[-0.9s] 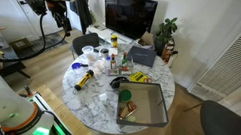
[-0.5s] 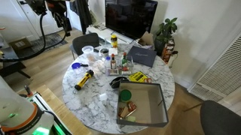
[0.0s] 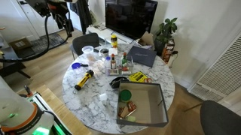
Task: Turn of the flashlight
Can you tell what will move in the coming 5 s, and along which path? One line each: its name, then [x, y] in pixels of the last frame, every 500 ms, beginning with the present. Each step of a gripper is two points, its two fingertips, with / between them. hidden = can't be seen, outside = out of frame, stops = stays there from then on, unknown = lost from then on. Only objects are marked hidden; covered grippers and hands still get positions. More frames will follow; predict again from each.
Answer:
gripper: [71, 37]/[62, 30] [81, 50]/[72, 45] [79, 62]/[77, 60] [78, 64]/[78, 64] [79, 66]/[79, 66] [80, 72]/[79, 72] [84, 75]/[84, 75] [85, 75]/[85, 75] [86, 76]/[86, 76] stops

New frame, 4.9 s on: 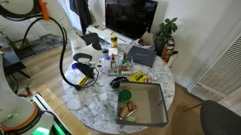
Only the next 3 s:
gripper: [87, 76]/[87, 76] [87, 76]/[87, 76] [87, 76]/[87, 76] [88, 76]/[88, 76] [88, 76]/[88, 76] [88, 75]/[88, 75] [89, 66]/[87, 64]

